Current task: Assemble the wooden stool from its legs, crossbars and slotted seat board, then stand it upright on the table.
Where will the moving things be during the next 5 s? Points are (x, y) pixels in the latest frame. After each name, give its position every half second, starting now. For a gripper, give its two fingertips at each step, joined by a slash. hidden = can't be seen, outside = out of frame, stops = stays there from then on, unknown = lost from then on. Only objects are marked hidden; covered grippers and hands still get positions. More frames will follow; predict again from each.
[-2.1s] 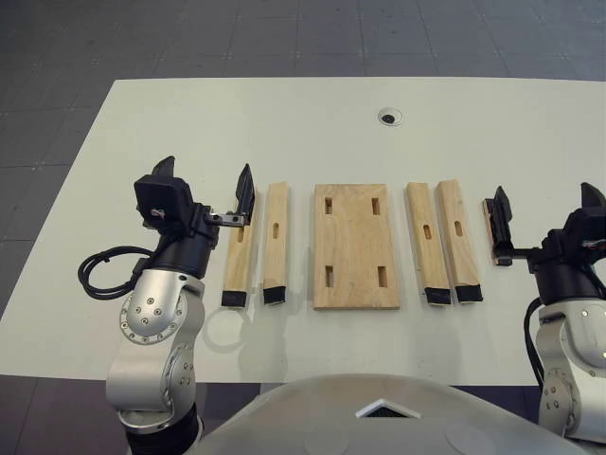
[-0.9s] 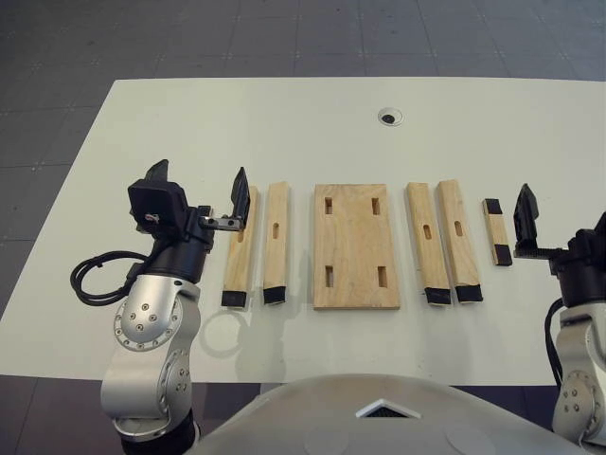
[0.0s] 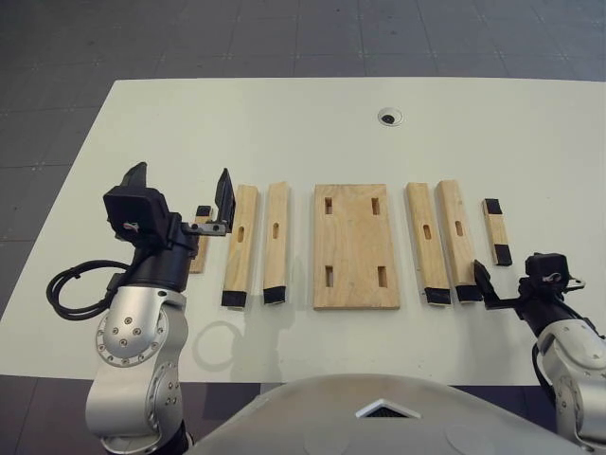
short wooden crossbar with two black ends: (497, 232) (496, 232) (496, 232) (495, 232) (446, 213) (397, 194) (357, 179) (350, 184) (344, 189) (329, 193) (279, 191)
left gripper: (145, 162)/(225, 168) (145, 162)/(226, 168) (145, 163)/(226, 168) (145, 163)/(226, 168) (215, 169)/(282, 178) (285, 176)/(338, 187) (341, 181)/(381, 194) (342, 181)/(373, 188) (344, 182)/(364, 183) (334, 182)/(347, 178) (280, 181)/(294, 177)
right gripper: (475, 260)/(537, 254) (477, 256)/(527, 252) (478, 251)/(517, 249) (479, 247)/(508, 246) (441, 240)/(466, 232) (402, 233)/(424, 218) (370, 228)/(389, 208) (365, 232)/(384, 212) (359, 236)/(378, 217) (363, 234)/(387, 216) (403, 209)/(454, 191)

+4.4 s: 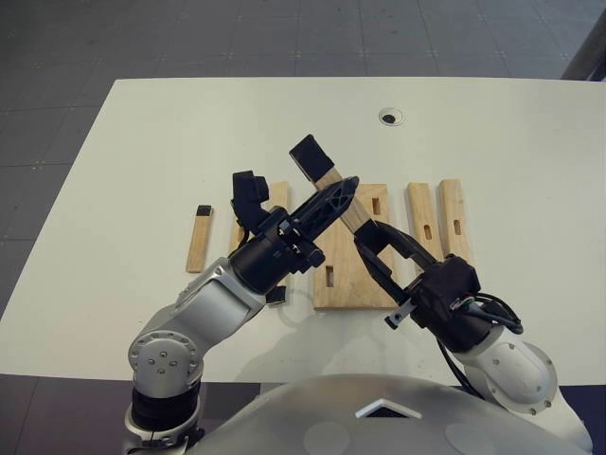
short wooden crossbar with two black ends: (339, 193) (289, 192) (239, 190) (214, 191) (225, 198) (227, 200) (224, 201) (231, 208) (234, 212) (237, 216) (238, 216)
left gripper: (345, 182)/(358, 178) (291, 181)/(305, 177) (238, 181)/(252, 177) (210, 183)/(224, 179) (221, 189)/(234, 186) (223, 191)/(235, 189) (219, 192)/(231, 190) (226, 198)/(239, 196) (229, 201)/(241, 199) stops
right gripper: (355, 239)/(374, 221) (395, 214)/(441, 196) (434, 189)/(507, 171) (460, 176)/(548, 160) (466, 181)/(550, 169) (468, 184)/(551, 175) (467, 185)/(550, 175) (467, 184)/(549, 175) stops

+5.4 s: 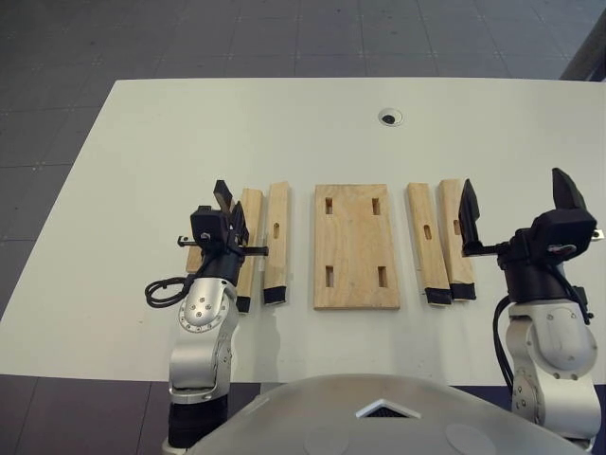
short wooden crossbar with two black ends: (233, 212) (236, 213) (227, 209) (226, 213) (226, 218) (223, 219) (221, 220) stops
left gripper: (227, 203)/(240, 201) (230, 203)/(241, 201) (221, 199)/(233, 196) (219, 202)/(231, 199) (214, 204)/(234, 202) (203, 203)/(237, 200) (193, 201)/(240, 198) (173, 143)/(234, 143) (164, 76)/(235, 77) (198, 130)/(258, 130) (206, 186)/(262, 185)

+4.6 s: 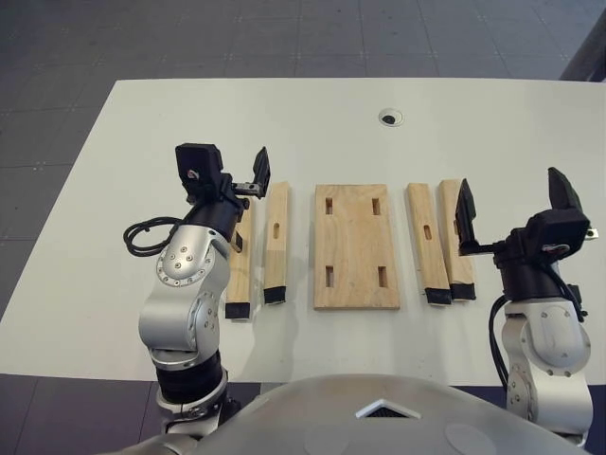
short wooden crossbar with two black ends: (221, 223) (220, 224) (220, 226) (220, 227) (220, 227) (212, 215) (188, 154) (236, 102) (286, 118) (313, 138) (307, 160)
slotted wooden leg with black tip: (240, 256) (240, 256) (240, 256) (240, 256) (240, 256) (234, 244) (232, 180) (326, 128) (396, 149) (419, 169) (423, 160)
left gripper: (206, 147)/(264, 147) (206, 196)/(261, 195) (206, 245)/(258, 243) (207, 280)/(256, 278) (212, 291)/(255, 288) (219, 273)/(249, 271) (210, 226)/(242, 225) (277, 197)/(307, 211) (319, 221)/(343, 249) (336, 237)/(358, 269) (345, 244)/(371, 277)
right gripper: (464, 178)/(550, 168) (460, 177)/(547, 165) (457, 177)/(544, 163) (454, 177)/(542, 162) (454, 180)/(541, 165) (456, 180)/(543, 166) (457, 179)/(531, 161) (417, 209)/(434, 163) (363, 247)/(377, 186) (342, 251)/(349, 197) (336, 241)/(339, 202)

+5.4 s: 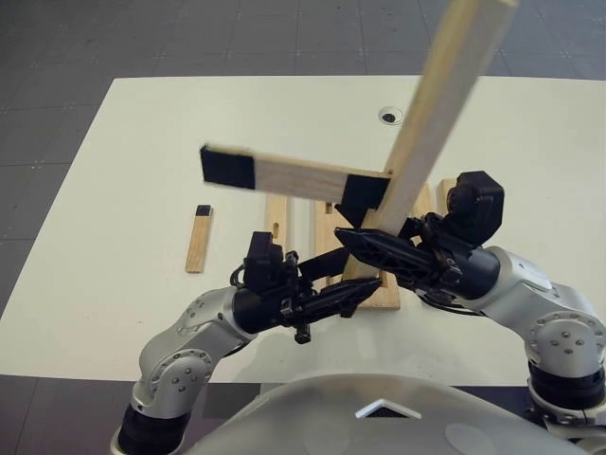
short wooden crossbar with two black ends: (295, 177) (289, 201) (300, 199) (331, 173) (389, 119) (421, 86) (418, 88) (411, 95) (409, 97) (406, 101) (403, 105)
slotted wooden leg with black tip: (422, 147) (403, 169) (414, 180) (449, 174) (491, 135) (506, 121) (503, 122) (498, 123) (496, 125) stops
wooden seat board with four slots: (354, 246) (354, 246) (354, 246) (354, 246) (354, 246) (354, 246) (354, 246) (354, 247) (351, 251) (344, 260) (337, 269)
left gripper: (350, 248)/(382, 281) (353, 265)/(380, 296) (353, 270)/(374, 302) (342, 257)/(359, 296) (311, 216)/(332, 269) (334, 211)/(327, 258) (336, 220)/(324, 266) (345, 242)/(328, 286) (347, 252)/(327, 295) (344, 264)/(323, 308) (341, 277)/(319, 321)
right gripper: (334, 230)/(335, 206) (327, 249)/(329, 223) (332, 255)/(333, 229) (350, 243)/(351, 217) (393, 192)/(396, 172) (417, 159)/(421, 144) (413, 161)/(417, 146) (408, 166)/(412, 151) (405, 167)/(410, 152) (403, 170)/(408, 154) (402, 172)/(406, 157)

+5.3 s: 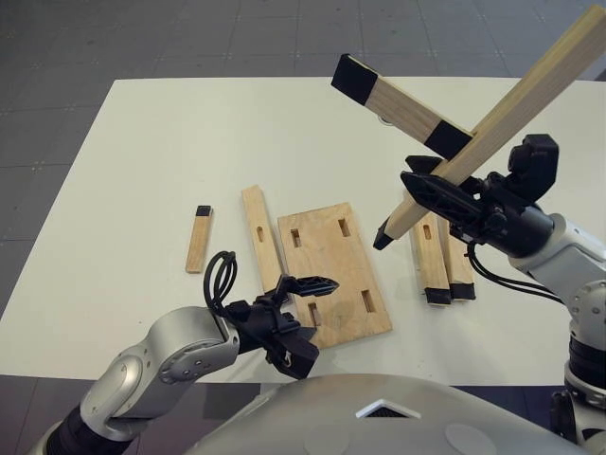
short wooden crossbar with two black ends: (401, 107) (401, 107) (401, 107) (406, 95) (378, 134) (354, 158) (334, 176) (323, 190) (327, 199) (326, 200) (320, 189)
slotted wooden leg with black tip: (492, 129) (492, 129) (491, 129) (500, 115) (456, 127) (425, 144) (400, 160) (386, 175) (390, 187) (390, 190) (381, 179)
left gripper: (339, 284)/(317, 329) (332, 284)/(311, 328) (331, 277)/(312, 325) (332, 231)/(327, 286) (281, 207)/(312, 252) (270, 209)/(308, 247) (272, 214)/(308, 248) (274, 218)/(309, 250) (274, 219)/(309, 251) stops
right gripper: (401, 173)/(405, 158) (399, 173)/(404, 158) (399, 173)/(403, 158) (403, 161)/(411, 145) (388, 178)/(405, 159) (371, 194)/(387, 173) (354, 209)/(368, 185) (345, 220)/(358, 194) (347, 228)/(362, 199) (345, 229)/(359, 201) (339, 222)/(345, 199)

